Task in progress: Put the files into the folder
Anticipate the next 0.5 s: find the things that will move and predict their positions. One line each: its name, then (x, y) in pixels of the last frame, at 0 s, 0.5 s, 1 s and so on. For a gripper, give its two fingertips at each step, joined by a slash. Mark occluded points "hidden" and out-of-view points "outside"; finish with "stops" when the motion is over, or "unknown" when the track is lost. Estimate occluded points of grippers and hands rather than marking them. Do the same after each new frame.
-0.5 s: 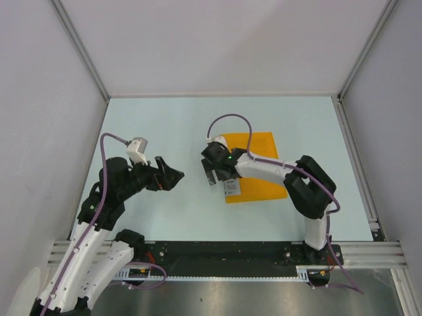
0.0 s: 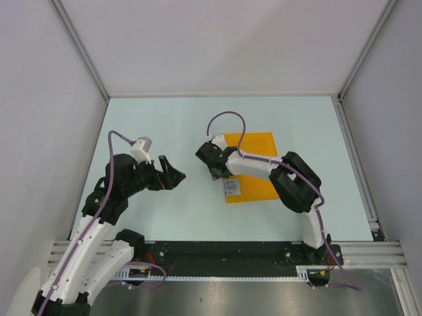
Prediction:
orange folder with white label: (252, 167) (290, 165)
robot's right gripper: (223, 173)/(239, 168) (261, 153)/(273, 157)

